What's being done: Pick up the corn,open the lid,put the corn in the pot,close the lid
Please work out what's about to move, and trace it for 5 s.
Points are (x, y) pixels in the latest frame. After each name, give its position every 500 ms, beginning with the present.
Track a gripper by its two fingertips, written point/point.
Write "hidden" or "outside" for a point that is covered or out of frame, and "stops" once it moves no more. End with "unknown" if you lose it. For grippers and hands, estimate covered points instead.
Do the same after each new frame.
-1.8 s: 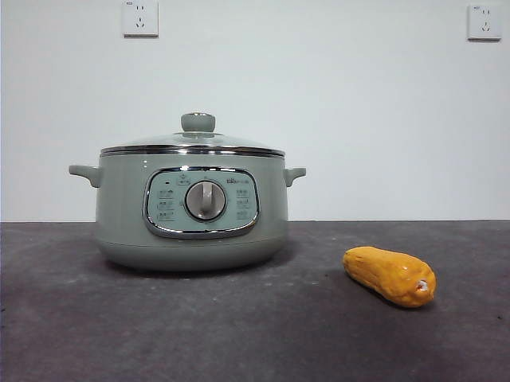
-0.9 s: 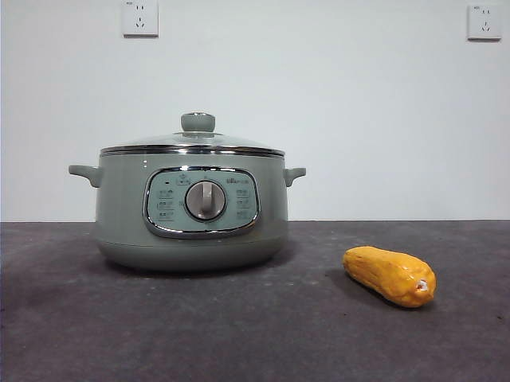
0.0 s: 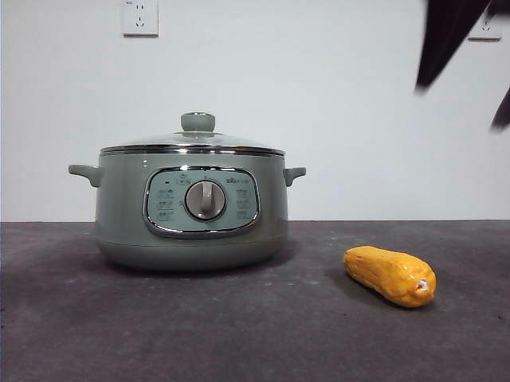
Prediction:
yellow corn: (390, 276) (390, 276) (391, 263) (410, 147) (433, 2) hidden hidden hidden hidden (228, 24) (195, 121)
glass pot lid with knob: (193, 139) (193, 139) (193, 139) (193, 139) (193, 139) (193, 139) (193, 139) (168, 83) hidden hidden hidden
left gripper: outside outside outside (92, 28)/(141, 15) (154, 82)/(203, 67) (175, 123)/(218, 120) (182, 131)/(216, 131) (155, 67)/(189, 64) outside outside outside
right gripper: (420, 90)/(495, 131) (395, 212)/(463, 228) (384, 277)/(440, 272) (393, 255)/(436, 244) outside outside outside outside outside (215, 29)/(245, 43) (186, 128)/(215, 138)

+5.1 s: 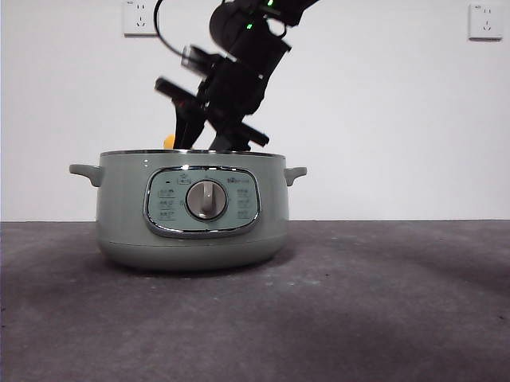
glass pot lid with knob: hidden hidden hidden (20, 2) (84, 41) (156, 75) (184, 109) (198, 133) (198, 138) stops
left gripper: outside outside outside outside outside (151, 54)/(190, 52) (172, 91)/(207, 89) (187, 123)/(220, 122) (187, 131)/(221, 130) (187, 131)/(221, 131) (184, 123)/(224, 121)
right gripper: (175, 164)/(204, 174) (191, 199)/(225, 204) (184, 194)/(233, 202) (201, 59)/(252, 74) outside outside outside outside outside outside outside

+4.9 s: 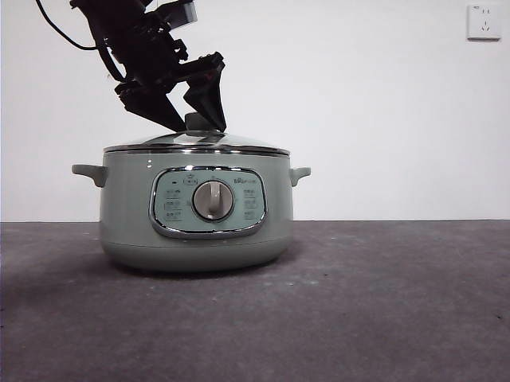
left gripper: (184, 132)/(224, 131) (182, 60)/(220, 45) outside outside outside outside outside outside outside outside outside

